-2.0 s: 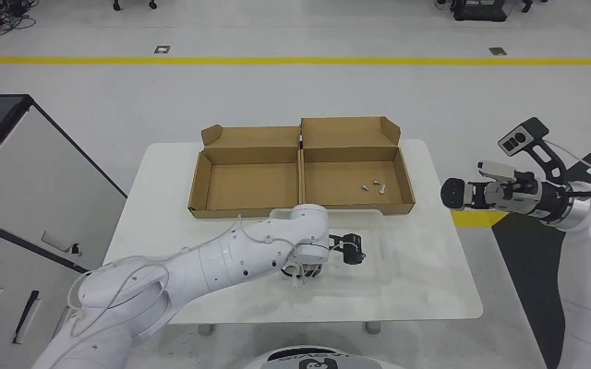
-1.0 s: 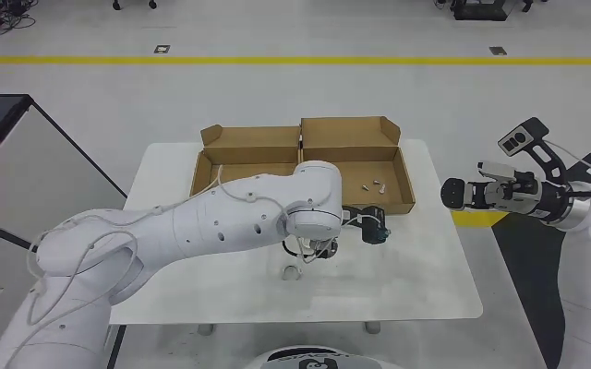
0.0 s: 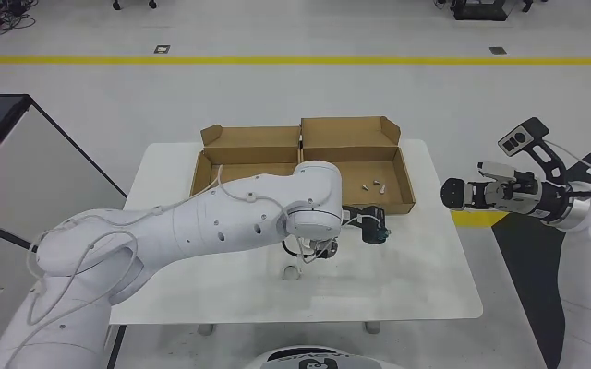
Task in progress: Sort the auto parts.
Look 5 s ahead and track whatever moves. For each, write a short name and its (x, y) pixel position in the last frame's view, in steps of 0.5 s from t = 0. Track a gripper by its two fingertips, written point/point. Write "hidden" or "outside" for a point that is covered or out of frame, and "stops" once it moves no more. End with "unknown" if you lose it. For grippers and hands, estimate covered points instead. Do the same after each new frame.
metal flange hub: (328, 248) (335, 234) (328, 216) (324, 193) (323, 190) (299, 155) (254, 113) (234, 101) (255, 117) (233, 117) (200, 110)
robot's left gripper: (324, 241)/(324, 246) (330, 230)/(332, 234) (323, 213)/(324, 216) (320, 192)/(321, 195) (320, 189)/(321, 192) (298, 155)/(298, 157) (257, 115)/(252, 116) (239, 105)/(233, 105) (271, 125)/(268, 125) (234, 117)/(227, 117) (214, 117)/(206, 117)

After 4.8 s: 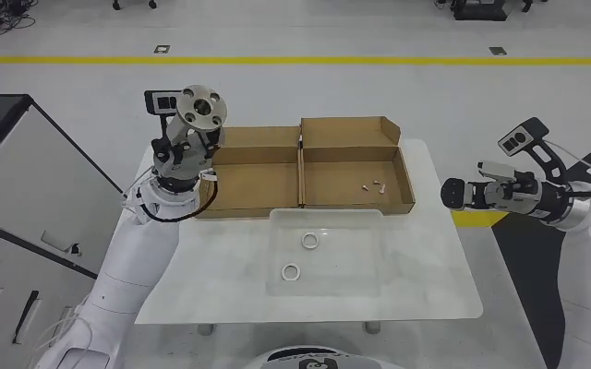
metal flange hub: (201, 109) (198, 112) (195, 116) (194, 119) (196, 120) (230, 126) (271, 140) (279, 152) (278, 162) (277, 173) (279, 182)
robot's left gripper: (209, 112)/(201, 112) (248, 127)/(244, 128) (245, 128)/(239, 129) (201, 122)/(193, 123) (203, 123)/(194, 124) (236, 130)/(231, 130) (273, 136)/(272, 135) (276, 158)/(279, 158) (271, 157)/(274, 158) (270, 170)/(272, 172) (275, 179)/(277, 181)

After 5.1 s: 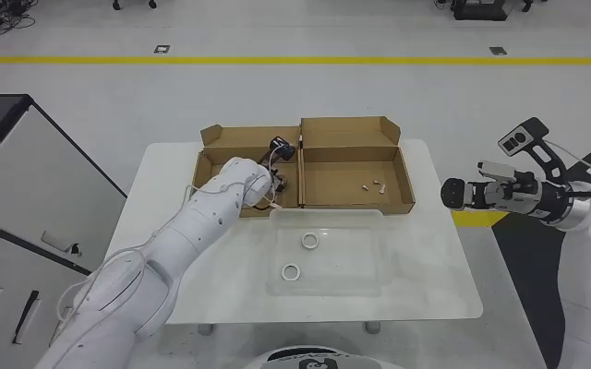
robot's left gripper: (274, 178)/(278, 181) (259, 143)/(295, 166) (275, 164)/(300, 210) (288, 193)/(306, 245) (304, 201)/(314, 259) (315, 215)/(317, 257) (315, 235)/(315, 254) (313, 232)/(313, 242) (311, 231)/(311, 243) (311, 228)/(310, 254) (313, 234)/(312, 266)

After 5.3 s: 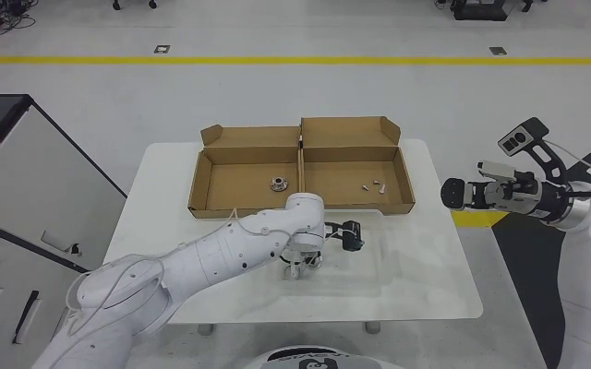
white plastic ring: hidden hidden hidden hidden (322, 234) (317, 212) (310, 168) (312, 126) (300, 91) (288, 57) (211, 49)
robot's left gripper: (313, 238)/(312, 261) (313, 241)/(312, 261) (311, 250)/(311, 259) (320, 244)/(320, 244) (323, 226)/(323, 226) (318, 205)/(318, 206) (309, 165)/(309, 165) (324, 135)/(324, 135) (326, 109)/(326, 109) (306, 54)/(305, 54) (237, 41)/(236, 42)

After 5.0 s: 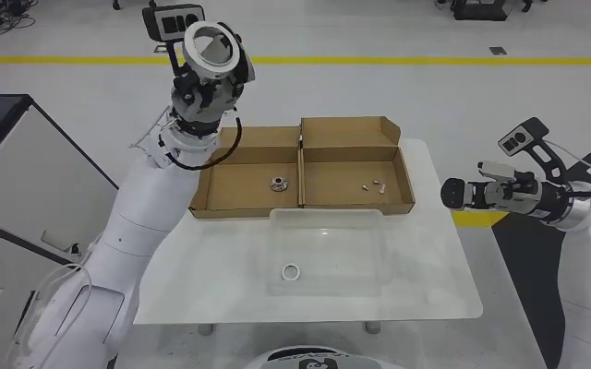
white plastic ring: (211, 49) (213, 61) (240, 83) (218, 85) (255, 99) (253, 95) (240, 85) (292, 107) (276, 141) (262, 163) (255, 172)
robot's left gripper: (237, 41)/(236, 42) (244, 59)/(243, 59) (264, 77)/(263, 77) (224, 74)/(223, 74) (294, 107)/(293, 107) (249, 78)/(248, 79) (264, 82)/(263, 82) (299, 107)/(299, 107) (276, 140)/(276, 140) (253, 164)/(253, 164) (250, 172)/(250, 172)

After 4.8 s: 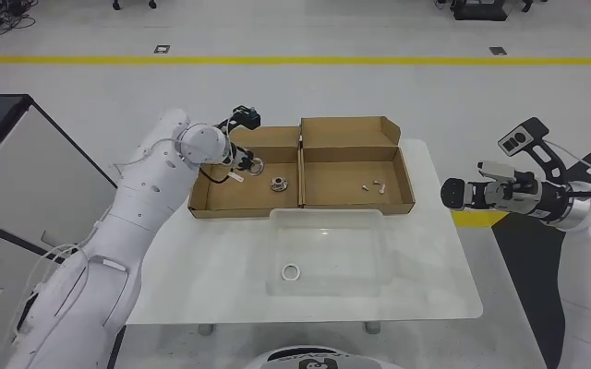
white plastic ring: (255, 166) (256, 181) (257, 186) (256, 185) (256, 184) hidden hidden hidden hidden hidden hidden
robot's left gripper: (251, 164)/(251, 164) (252, 178)/(252, 178) (253, 186)/(254, 187) (237, 164)/(269, 184) (248, 127)/(279, 155) (271, 168)/(297, 211) (272, 168)/(298, 212) (301, 203)/(312, 261) (302, 215)/(298, 269) (303, 233)/(300, 265) (300, 236)/(297, 268)

